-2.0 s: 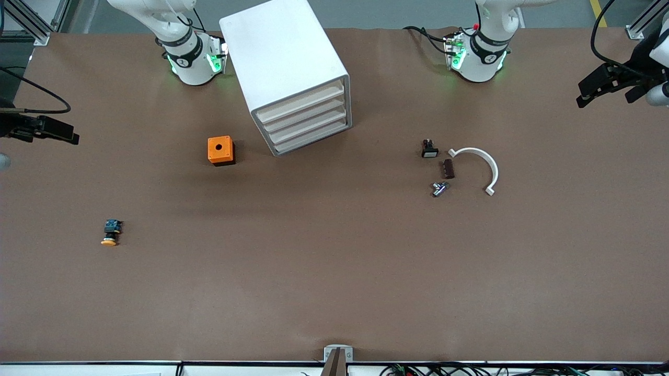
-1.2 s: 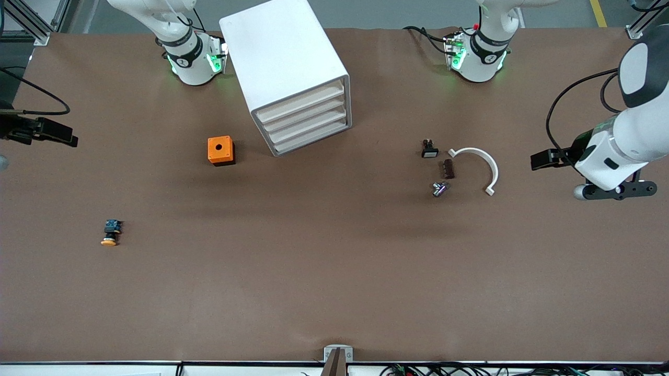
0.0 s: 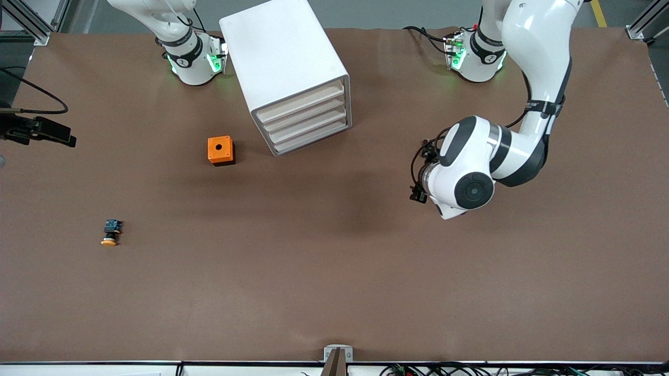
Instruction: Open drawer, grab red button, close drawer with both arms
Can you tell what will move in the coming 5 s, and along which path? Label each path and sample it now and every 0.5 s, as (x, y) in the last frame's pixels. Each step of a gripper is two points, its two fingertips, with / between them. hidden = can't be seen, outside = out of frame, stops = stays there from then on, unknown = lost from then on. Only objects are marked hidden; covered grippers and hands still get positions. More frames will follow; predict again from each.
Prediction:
white drawer: (291, 84) (291, 84) (291, 84) (291, 84) (293, 90) (296, 97) (301, 108) (310, 128) (317, 141) stops
red push button: hidden hidden hidden hidden hidden hidden (304, 123) (314, 142) (320, 155) stops
robot's left gripper: (414, 187)/(426, 159) (374, 164)/(373, 138) (342, 148)/(341, 131) (320, 127)/(319, 115) (316, 118)/(314, 108) (314, 112)/(313, 109) (330, 139)/(329, 136) (344, 163)/(343, 160) (364, 182)/(362, 163) (444, 202)/(442, 174) (502, 202)/(501, 166)
robot's right gripper: (32, 141)/(74, 143) (31, 141)/(73, 143) (31, 141)/(73, 143) (31, 141)/(73, 143) (31, 141)/(73, 143) (30, 143)/(73, 145) (41, 144)/(84, 147) (91, 148)/(127, 164) (166, 148)/(201, 164) (248, 136)/(274, 159) (295, 141)/(311, 167)

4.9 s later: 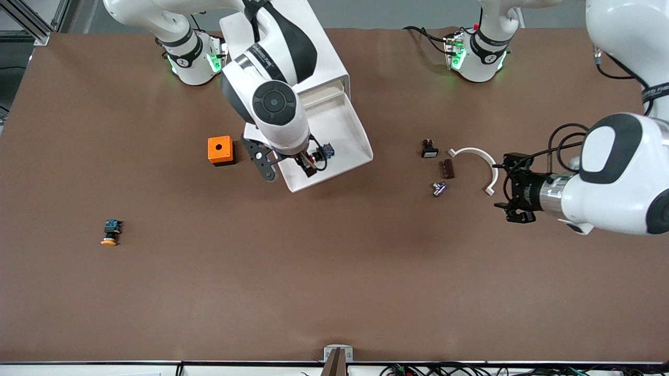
white drawer: (317, 141) (317, 141) (317, 141) (317, 141) (317, 141) (317, 141) (317, 141) (310, 128) (303, 111) (294, 92) (291, 84)
red push button: (320, 155) (320, 155) (320, 155) (320, 155) (320, 155) hidden (230, 167) (169, 200) (126, 227) (137, 232) (145, 233)
robot's left gripper: (496, 203)/(494, 167) (529, 203)/(540, 167) (540, 201)/(564, 175) (511, 199)/(536, 178) (478, 204)/(504, 187) (430, 206)/(456, 191) (387, 193)/(412, 180) (350, 171)/(375, 158) (330, 149)/(355, 137) (322, 133)/(347, 121) (318, 124)/(342, 112)
robot's right gripper: (290, 140)/(307, 167) (310, 138)/(327, 163) (309, 142)/(325, 167) (316, 140)/(331, 163) (320, 147)/(327, 158) (304, 149)/(311, 160) (233, 155)/(243, 167) (140, 189)/(154, 196) (121, 221)/(135, 224) (135, 228)/(147, 228) (140, 226)/(152, 226)

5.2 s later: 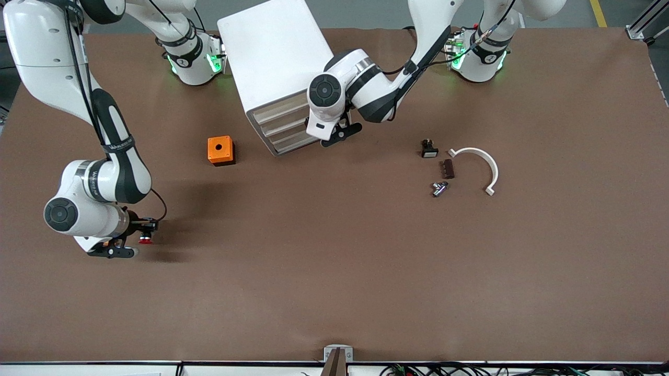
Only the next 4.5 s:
robot's left gripper: (318, 124)/(342, 112) (333, 147)/(358, 133) (394, 183)/(421, 163) (510, 210)/(540, 189) (590, 178)/(628, 163) (598, 147)/(640, 135) (588, 130)/(631, 122) (589, 129)/(633, 122) (580, 126)/(623, 121) (576, 128)/(620, 124)
robot's right gripper: (142, 226)/(154, 226) (145, 225)/(156, 226) (139, 225)/(159, 226) (114, 211)/(144, 213) (80, 181)/(116, 184) (53, 152)/(94, 155) (40, 147)/(81, 151) (37, 147)/(77, 151) (33, 147)/(74, 151) (31, 147)/(72, 151)

